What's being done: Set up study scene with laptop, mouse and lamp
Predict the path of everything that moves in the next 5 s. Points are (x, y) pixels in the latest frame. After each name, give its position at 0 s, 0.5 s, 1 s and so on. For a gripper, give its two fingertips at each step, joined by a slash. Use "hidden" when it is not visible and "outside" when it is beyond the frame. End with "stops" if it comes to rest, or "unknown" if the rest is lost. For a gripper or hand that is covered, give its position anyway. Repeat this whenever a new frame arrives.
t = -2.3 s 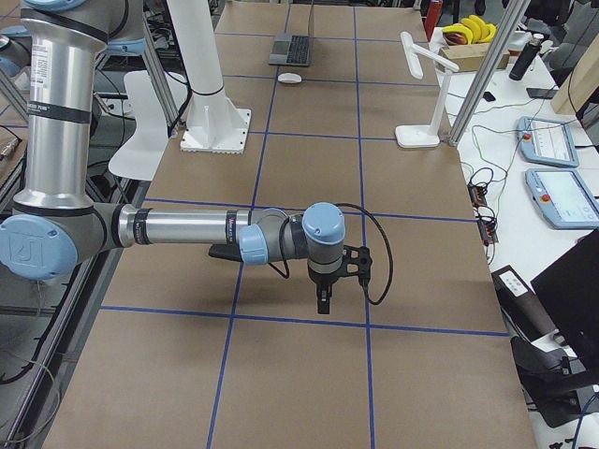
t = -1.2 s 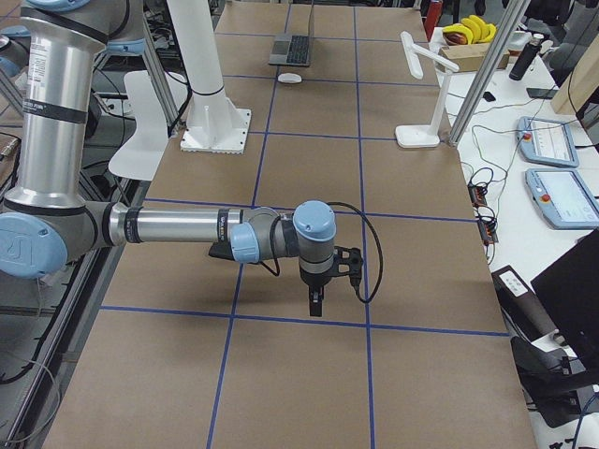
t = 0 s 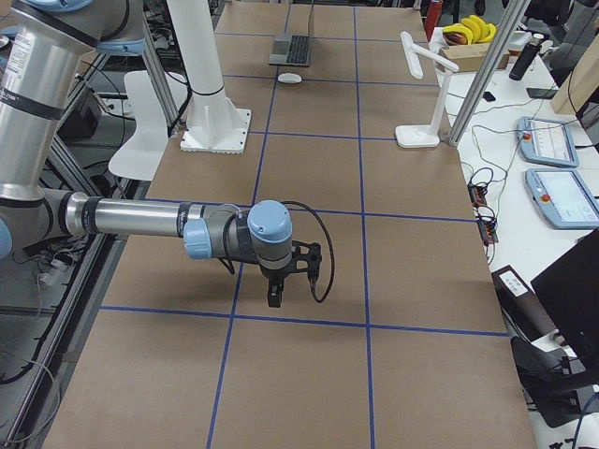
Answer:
grey open laptop: (292, 48) (292, 48) (292, 48) (292, 48) (292, 48) (292, 48) (293, 48) (294, 49) (296, 49) (304, 48) (316, 53)
robot's left gripper: outside (312, 3)/(328, 4) (304, 9)/(321, 12) (300, 11)/(317, 13) (303, 16)/(320, 18) (305, 21)/(320, 22) (312, 24)/(313, 24) (312, 24)/(313, 24) (311, 22)/(312, 22) (320, 13)/(321, 13) (335, 8)/(336, 9)

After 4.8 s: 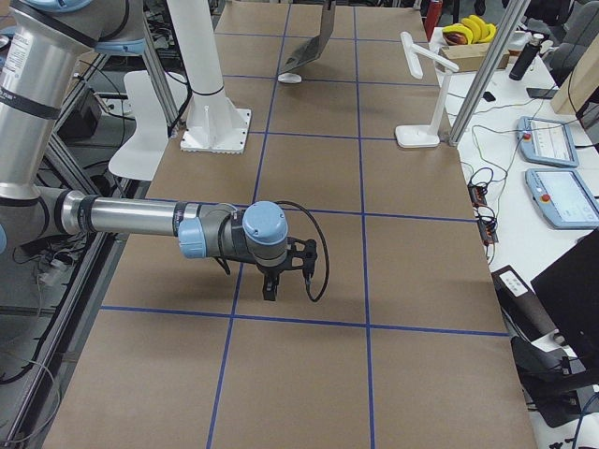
grey open laptop: (311, 48) (322, 58) (334, 69) (343, 80) (352, 91) (361, 102) (355, 104) (346, 104) (347, 109) (350, 114) (356, 116)
robot's left gripper: (328, 10)/(329, 10) (345, 10)/(346, 10) (360, 23)/(361, 24) (370, 44)/(371, 44) (379, 56)/(380, 56) (385, 66)/(386, 66) (381, 73)/(382, 73) (371, 68)/(372, 68) (366, 77)/(367, 77) (373, 84)/(374, 84) (381, 88)/(382, 88)
robot's right gripper: (278, 262)/(273, 293) (276, 262)/(272, 293) (274, 265)/(269, 296) (270, 266)/(265, 297) (268, 266)/(261, 298) (266, 266)/(260, 298) stops

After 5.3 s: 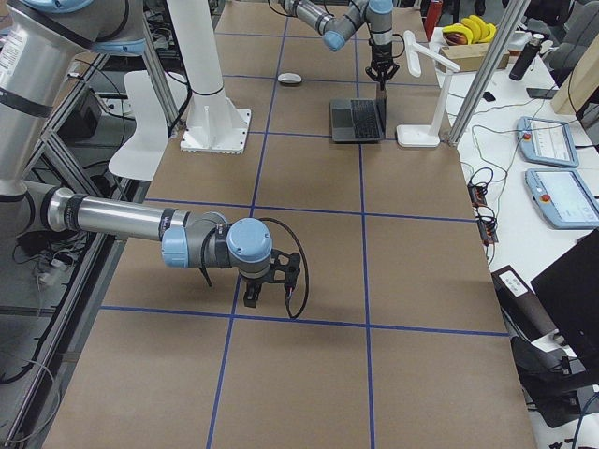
robot's left gripper: (382, 90)/(383, 90) (383, 92)/(384, 92) (383, 91)/(385, 91) (377, 87)/(391, 86) (363, 68)/(385, 65) (343, 50)/(360, 50) (327, 34)/(337, 38) (325, 16)/(329, 22) (321, 13)/(322, 18) (319, 11)/(318, 17) (318, 11)/(317, 17)
robot's right gripper: (262, 267)/(255, 298) (262, 267)/(255, 298) (262, 267)/(255, 298) (262, 267)/(255, 299) (262, 268)/(255, 299) (266, 267)/(258, 298) (275, 265)/(267, 296) (278, 260)/(267, 290) (263, 267)/(251, 295) (241, 259)/(234, 288) (238, 247)/(232, 275)

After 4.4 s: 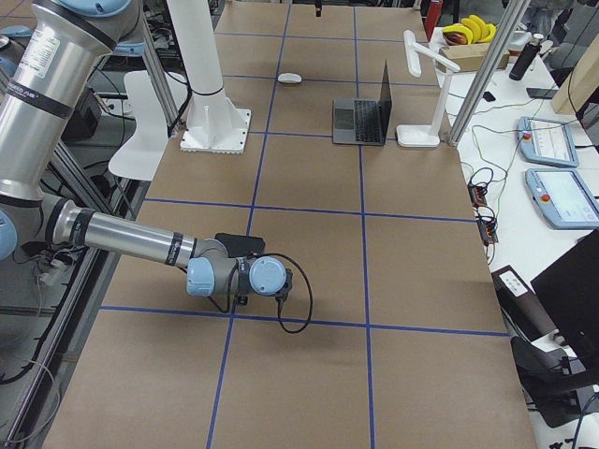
black mouse pad: (237, 248) (237, 248) (237, 248) (237, 248) (237, 248) (237, 248) (237, 247) (239, 242) (245, 232) (269, 215) (309, 192)
robot's right gripper: (245, 263)/(237, 292) (238, 249)/(232, 277) (238, 240)/(234, 268) (241, 234)/(238, 261) (240, 236)/(237, 262) (238, 239)/(235, 264) (236, 243)/(234, 260) (235, 250)/(235, 251) (239, 239)/(239, 239) (262, 219)/(262, 220) (307, 188)/(307, 188)

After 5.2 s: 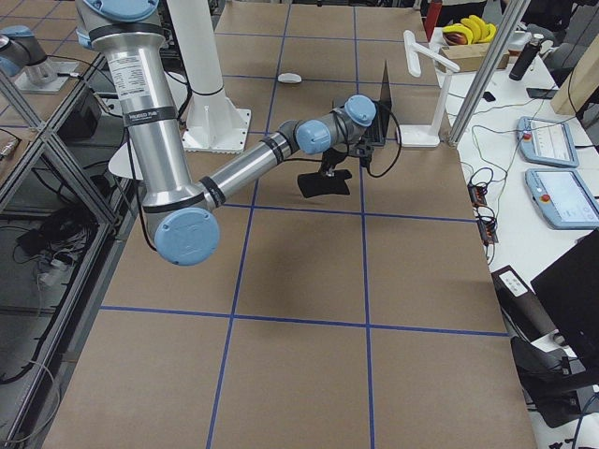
black mouse pad: (324, 183) (338, 163) (343, 152) (343, 145) (345, 145) (347, 147) (346, 157) stops
robot's left gripper: (323, 2)/(319, 7) (323, 1)/(320, 7) outside/(319, 5) outside/(318, 1) outside outside outside outside outside (321, 5)/(323, 11) (313, 31)/(316, 38)
robot's right gripper: (320, 175)/(320, 176) (335, 152)/(335, 153) (339, 141)/(339, 142) (339, 134)/(339, 135) (342, 126)/(342, 127) (345, 123)/(345, 126) (349, 117)/(348, 132) (346, 137)/(345, 154) (339, 165)/(337, 182) (331, 199)/(333, 217) (322, 227)/(328, 248)

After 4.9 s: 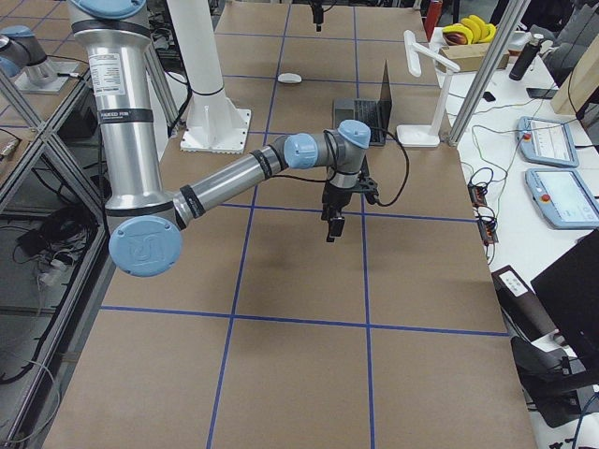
robot's left gripper: (315, 25)/(318, 32) (303, 60)/(305, 69) (293, 70)/(294, 80) (290, 72)/(288, 83) (290, 68)/(287, 79) (291, 69)/(288, 80) (292, 71)/(290, 82) (292, 72)/(290, 83) (292, 76)/(290, 83) (291, 74)/(290, 81) (302, 75)/(300, 82)
robot's right gripper: (324, 222)/(329, 242) (312, 244)/(321, 267) (308, 252)/(318, 274) (306, 258)/(318, 280) (306, 259)/(318, 281) (307, 259)/(319, 282) (308, 259)/(320, 282) (308, 259)/(320, 282) (309, 258)/(320, 282) (309, 258)/(321, 281) (309, 252)/(319, 276)

